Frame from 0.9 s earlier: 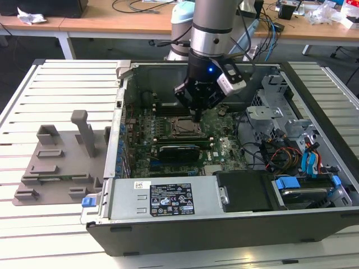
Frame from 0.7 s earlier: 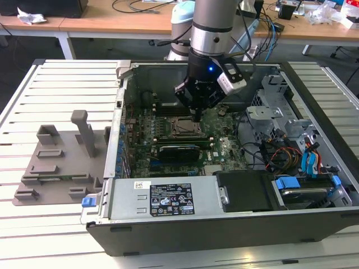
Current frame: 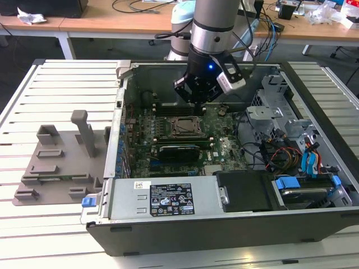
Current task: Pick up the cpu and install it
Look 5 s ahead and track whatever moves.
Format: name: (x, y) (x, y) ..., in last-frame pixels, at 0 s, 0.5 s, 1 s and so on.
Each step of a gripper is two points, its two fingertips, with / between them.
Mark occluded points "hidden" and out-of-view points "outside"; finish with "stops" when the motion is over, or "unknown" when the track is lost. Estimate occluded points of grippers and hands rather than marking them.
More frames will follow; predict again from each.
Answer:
gripper: (195, 113)/(195, 113) (195, 113)/(195, 113) (195, 113)/(195, 113) (196, 113)/(196, 113) (199, 113)/(199, 113) (200, 116)/(200, 116) (201, 119)/(200, 120) (199, 124)/(199, 124) (196, 123)/(196, 123) (191, 127)/(191, 127) (183, 129)/(183, 129)

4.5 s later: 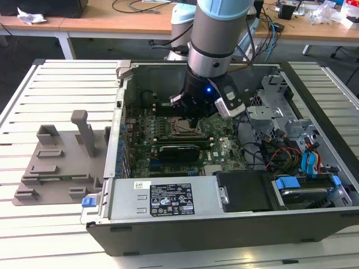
gripper: (191, 127)/(191, 127) (183, 129)/(183, 129) (179, 131)/(178, 131) (175, 134)/(175, 134) (170, 136)/(170, 136) (170, 137)/(170, 137) (169, 136)/(168, 136) (169, 134)/(169, 134) (177, 131)/(177, 131) (182, 129)/(182, 129) (183, 126)/(183, 126)

